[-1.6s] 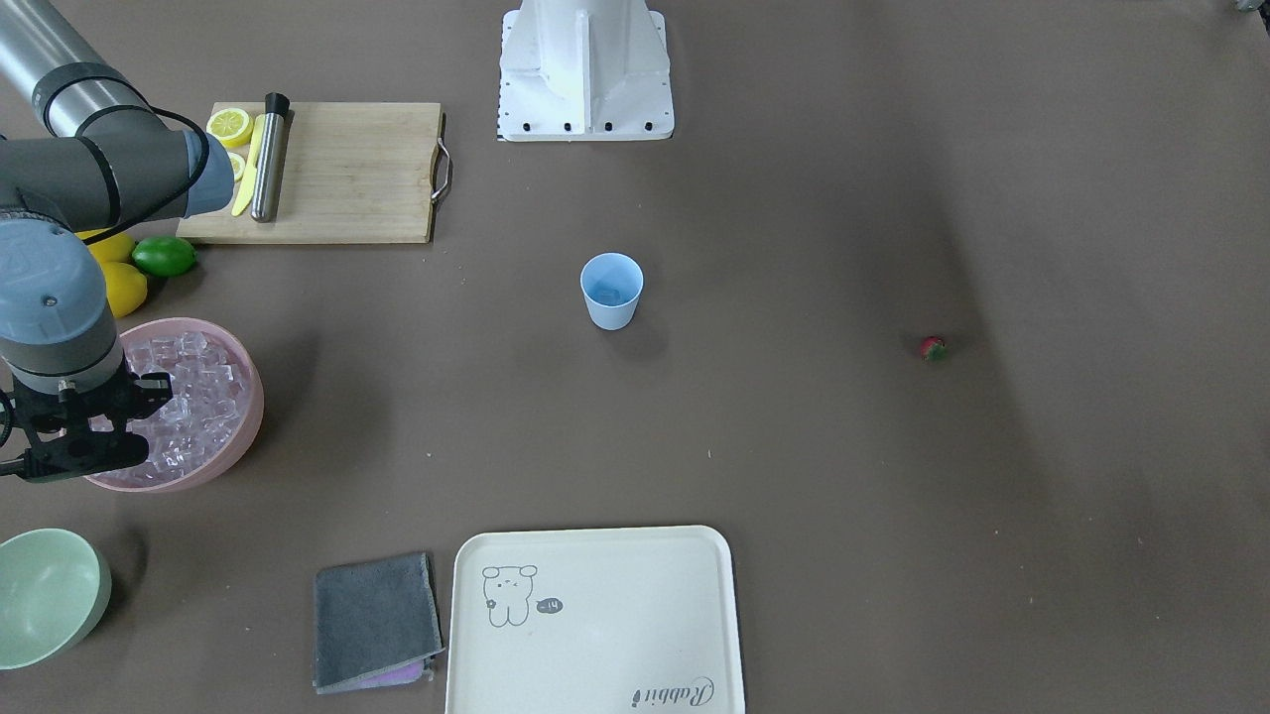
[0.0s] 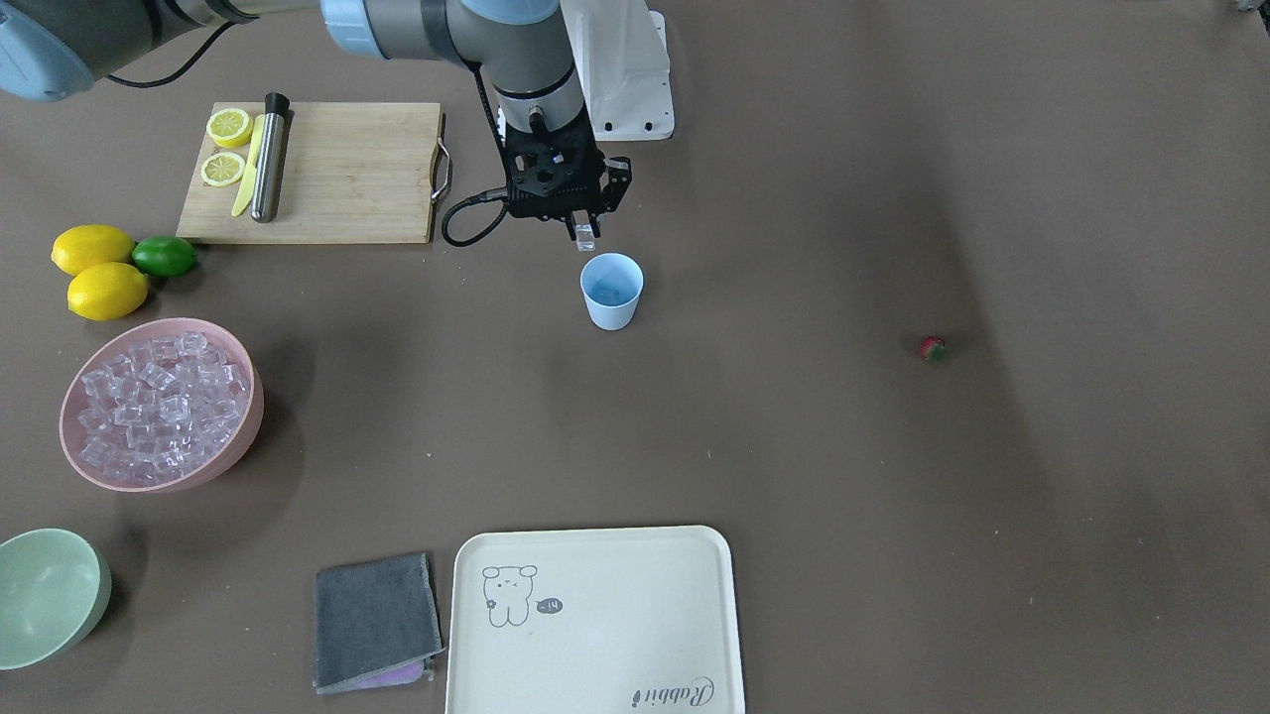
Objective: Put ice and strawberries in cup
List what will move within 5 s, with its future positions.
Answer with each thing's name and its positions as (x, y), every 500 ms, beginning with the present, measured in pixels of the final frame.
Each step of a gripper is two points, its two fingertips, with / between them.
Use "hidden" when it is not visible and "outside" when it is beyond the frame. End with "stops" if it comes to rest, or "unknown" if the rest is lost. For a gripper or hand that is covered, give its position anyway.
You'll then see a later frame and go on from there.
clear ice cube: (585, 236) (596, 259) (606, 283) (611, 296) stops
robot's left gripper: outside outside outside outside outside outside/(1265, 359) (1160, 351)/(1088, 336) (1014, 329)/(948, 318) (974, 340)/(909, 331) (964, 359)/(900, 351) (962, 359)/(906, 353)
robot's right gripper: (592, 237)/(574, 239) (620, 241)/(602, 243) (620, 264)/(602, 266) (641, 256)/(579, 259) (597, 240)/(519, 245) (488, 261)/(405, 271) (417, 283)/(332, 293) (394, 313)/(312, 324) (391, 320)/(311, 331) stops

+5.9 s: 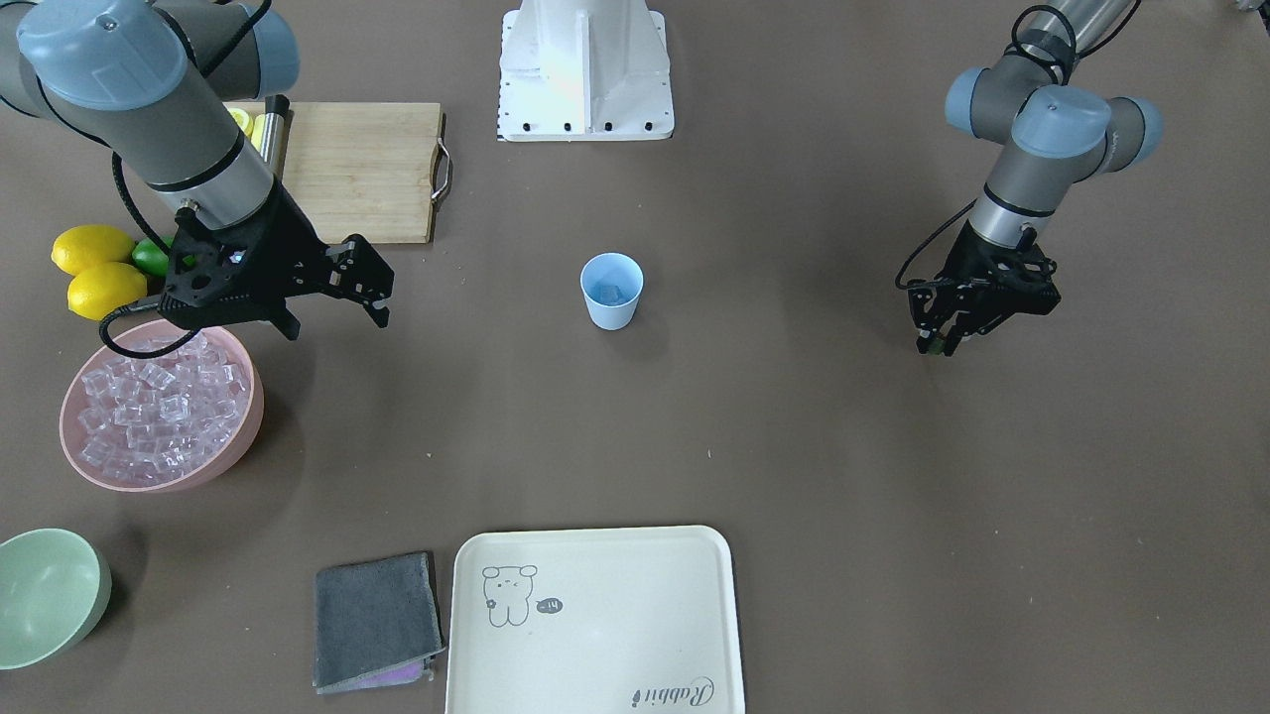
red strawberry: (935, 345) (910, 344) (860, 333) (752, 300) (644, 267) (617, 275) (615, 294) stops
robot's left gripper: (939, 353)/(917, 351) (968, 350)/(946, 346) (821, 345)/(797, 343) (656, 288)/(632, 287) (626, 269)/(603, 267) (623, 264)/(598, 262) (658, 271)/(589, 265) (774, 353)/(701, 354) (955, 421)/(874, 421) outside/(1183, 351) outside
robot's right gripper: (382, 323)/(300, 334) (379, 324)/(298, 335) (381, 322)/(299, 333) (381, 320)/(299, 331) (379, 320)/(297, 331) (378, 319)/(295, 330) (376, 319)/(294, 329) (357, 325)/(274, 334) (246, 348)/(158, 356) outside outside

